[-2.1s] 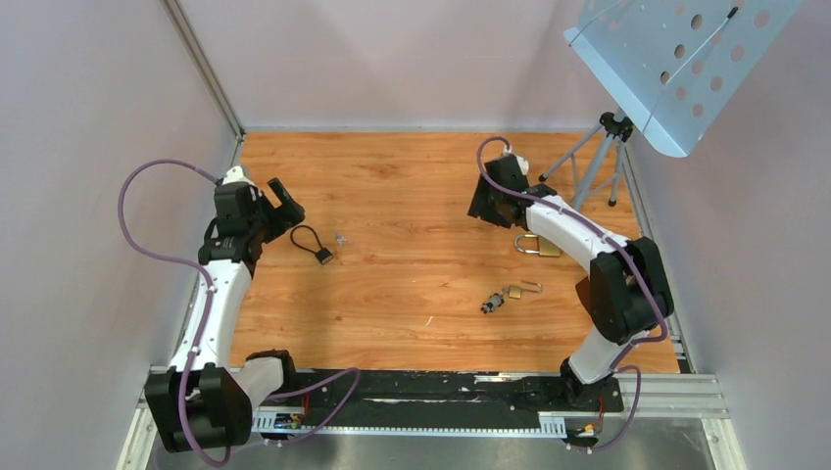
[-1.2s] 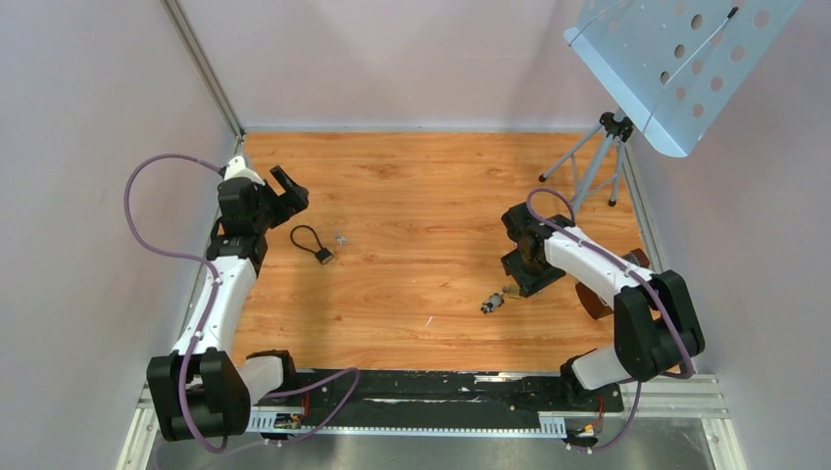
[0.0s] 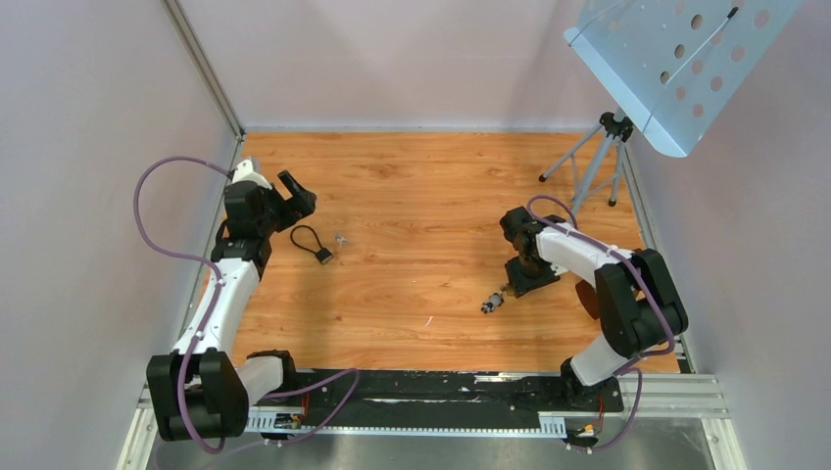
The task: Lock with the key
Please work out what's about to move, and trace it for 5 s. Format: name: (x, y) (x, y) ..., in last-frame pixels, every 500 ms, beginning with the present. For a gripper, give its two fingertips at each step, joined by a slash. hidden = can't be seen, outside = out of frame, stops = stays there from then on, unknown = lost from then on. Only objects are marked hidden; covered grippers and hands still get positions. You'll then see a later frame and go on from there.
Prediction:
small brass padlock: (519, 287) (495, 234) (470, 193) (449, 174) (440, 173) hidden hidden hidden (421, 165) (412, 166) (411, 170)
key with figurine keychain: (493, 302) (479, 238) (453, 199) (434, 186) (427, 190) hidden hidden hidden (405, 190) (387, 187) (384, 187)
robot's left gripper: (285, 211)/(313, 195) (306, 196)/(331, 184) (384, 186)/(400, 191) (413, 179)/(430, 190) (418, 169)/(438, 181) (426, 166)/(436, 171) (429, 168)/(437, 171) (433, 175)/(433, 175) (411, 168)/(411, 168) (402, 171)/(402, 171) (400, 173)/(400, 173)
robot's right gripper: (513, 284)/(517, 294) (492, 232)/(498, 242) (465, 187)/(473, 195) (446, 167)/(454, 175) (436, 167)/(444, 175) (431, 167)/(440, 175) (427, 166)/(434, 174) (424, 167)/(437, 183) (438, 163)/(459, 181) (425, 182)/(436, 177) (426, 179)/(430, 174)

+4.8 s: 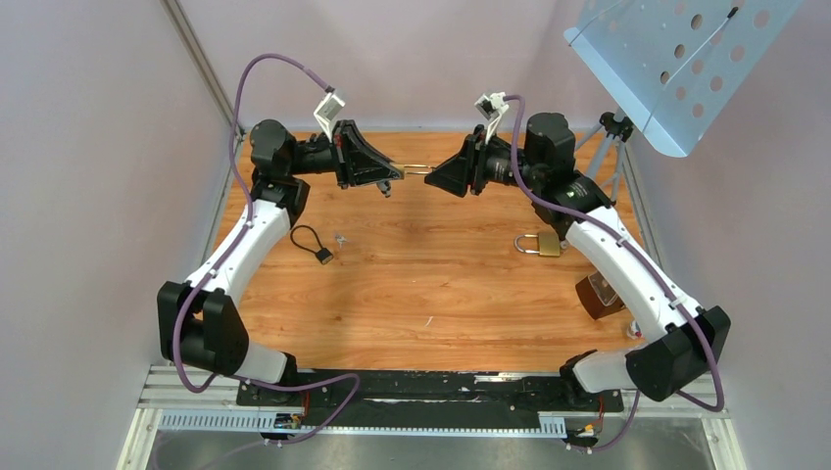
small brass padlock: (412, 169) (410, 171) (409, 173) (408, 173) (407, 174) (406, 174) (401, 172) (396, 170) (401, 159) (389, 139) (382, 127)
key with figurine keychain: (384, 187) (383, 188) (382, 191) (380, 191) (379, 192) (377, 192) (375, 191) (373, 190) (378, 182) (374, 169) (372, 162)
robot's left gripper: (401, 171)/(401, 171) (399, 172)/(399, 172) (397, 174)/(397, 174) (396, 175)/(396, 175) (395, 177)/(395, 177) (395, 177)/(395, 177) (392, 176)/(392, 176) (392, 174)/(392, 174) (392, 161)/(392, 161) (379, 134)/(379, 134) (373, 132)/(373, 132)
robot's right gripper: (426, 178)/(432, 172) (427, 176)/(427, 175) (422, 179)/(433, 165) (431, 180)/(439, 168) (427, 176)/(429, 172) (426, 179)/(427, 178) (418, 178)/(418, 177) (410, 176)/(410, 175) (407, 178)/(414, 172) (401, 160)/(410, 157) (384, 127)/(390, 125)

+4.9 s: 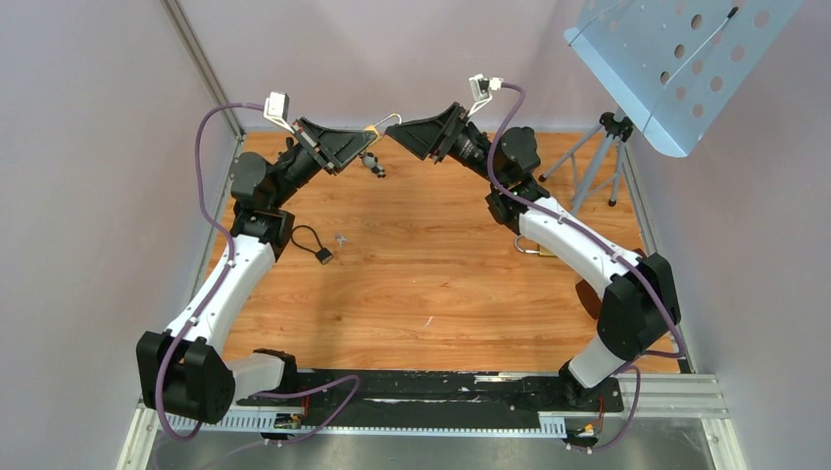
small brass padlock: (382, 127) (382, 126) (382, 125) (389, 135) (391, 150) (394, 159) (412, 138) (418, 143) (407, 199) (402, 211) (400, 221)
key with figurine keychain: (371, 162) (373, 162) (373, 162) (379, 176) (379, 182) (378, 186) (378, 192) (376, 194) (376, 207) (384, 208) (390, 209)
robot's left gripper: (373, 131)/(373, 131) (378, 131)/(378, 131) (379, 130)/(378, 129) (386, 156)/(387, 162) (381, 161)/(383, 170) (381, 173)/(382, 175) (380, 178)/(380, 178) (376, 176)/(376, 176) (377, 198)/(377, 198) (376, 205)/(382, 201) (346, 202)/(367, 192)
robot's right gripper: (387, 129)/(393, 127) (377, 116)/(381, 115) (378, 113)/(378, 113) (386, 121)/(387, 121) (386, 136)/(387, 135) (385, 148)/(385, 148) (397, 138)/(398, 137) (414, 128)/(415, 128) (402, 196)/(403, 196) (390, 202)/(392, 203) (392, 207)/(402, 208)

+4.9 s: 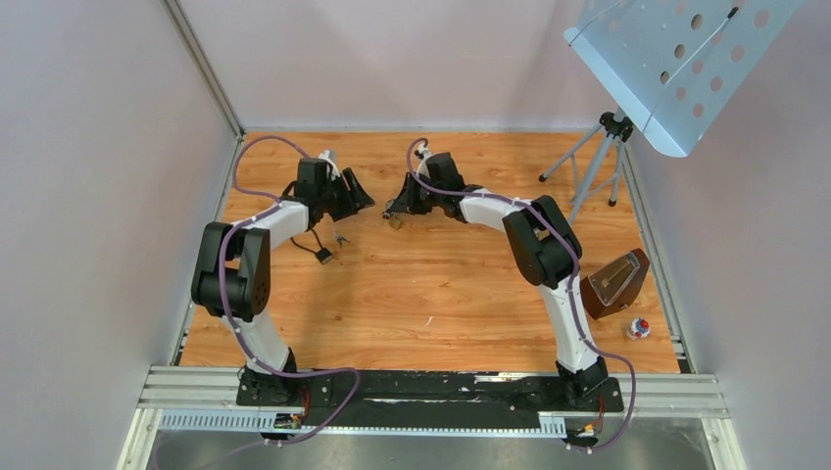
large brass padlock: hidden hidden (538, 244) (538, 244) (538, 244) (539, 247) (540, 248) (539, 250) (538, 252) (529, 250) (516, 245)
robot's left gripper: (357, 210)/(373, 202) (321, 191)/(351, 181) (319, 225)/(349, 215) (320, 228)/(350, 219) (318, 232)/(349, 224) (318, 235)/(349, 227) (318, 235)/(349, 227) (318, 235)/(349, 227) (319, 235)/(350, 228) (320, 236)/(351, 228) (334, 231)/(362, 225)
robot's right gripper: (393, 209)/(396, 209) (415, 198)/(435, 203) (506, 220)/(523, 236) (525, 231)/(539, 253) (526, 234)/(538, 262) (526, 238)/(537, 266) (528, 248)/(535, 269) (530, 245)/(539, 272) (534, 262)/(539, 274) (537, 269)/(538, 271) (520, 254)/(521, 255)

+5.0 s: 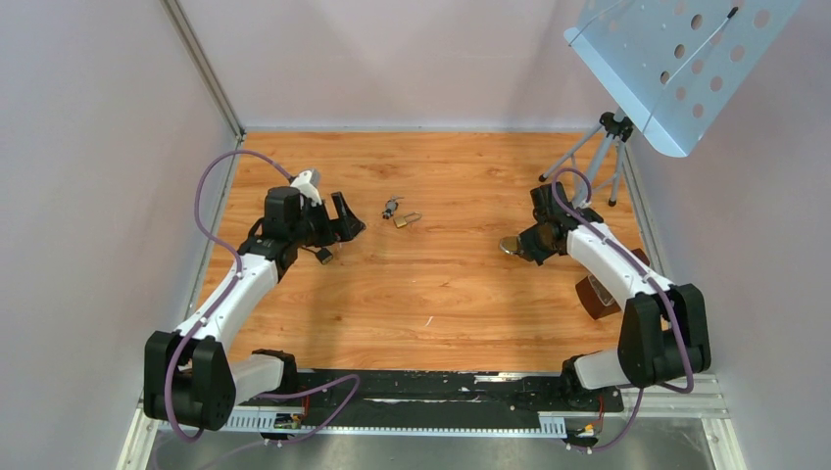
large brass padlock: (515, 245) (491, 244) (468, 244) (463, 268) (460, 282) (460, 282) (460, 282) (457, 279) (451, 273) (443, 273) (436, 271)
robot's left gripper: (335, 231)/(363, 225) (370, 221)/(393, 226) (391, 215)/(407, 229) (420, 240)/(434, 258) (399, 220)/(422, 238) (354, 203)/(388, 214) (344, 204)/(378, 212) (353, 209)/(385, 220) (409, 229)/(420, 258) (434, 257)/(432, 281) (439, 267)/(430, 288)
robot's right gripper: (519, 253)/(520, 254) (497, 240)/(498, 241) (473, 231)/(474, 232) (456, 226)/(457, 226) (440, 268)/(452, 266) (452, 296)/(464, 290) (454, 296)/(455, 296) (454, 277)/(455, 277) (452, 267)/(453, 267) (445, 270)/(446, 270) (439, 269)/(440, 268)

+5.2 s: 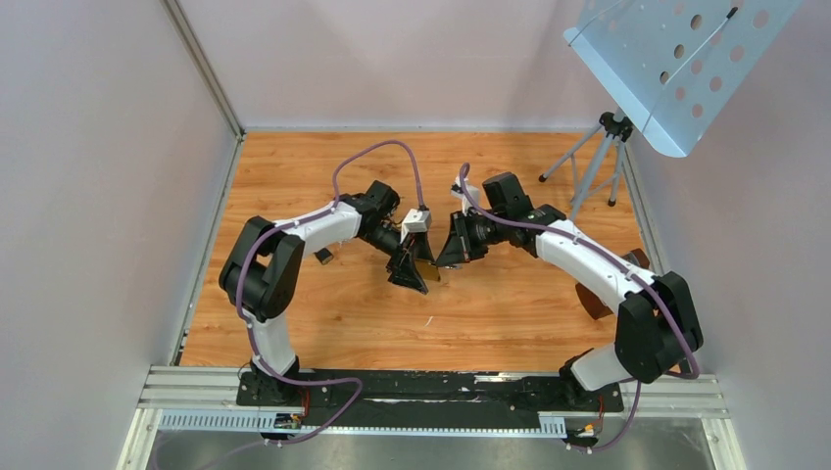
large brass padlock: (434, 269) (440, 265) (432, 255) (425, 241) (420, 223) (414, 209) (408, 197) (409, 185) (411, 176) stops
robot's left gripper: (437, 273)/(428, 292) (431, 278)/(430, 281) (426, 263)/(426, 269) (425, 239)/(425, 245) (419, 228)/(419, 234) (416, 219)/(416, 227) (402, 179)/(412, 223) (401, 157)/(413, 192) (414, 162)/(417, 188) (414, 169)/(414, 182) (413, 172)/(412, 178)
robot's right gripper: (437, 264)/(438, 263) (437, 253)/(438, 253) (430, 239)/(448, 229) (433, 216)/(445, 195) (432, 213)/(434, 195) (426, 209)/(426, 207) (421, 196)/(422, 194) (424, 185)/(424, 183) (428, 173)/(428, 171) stops

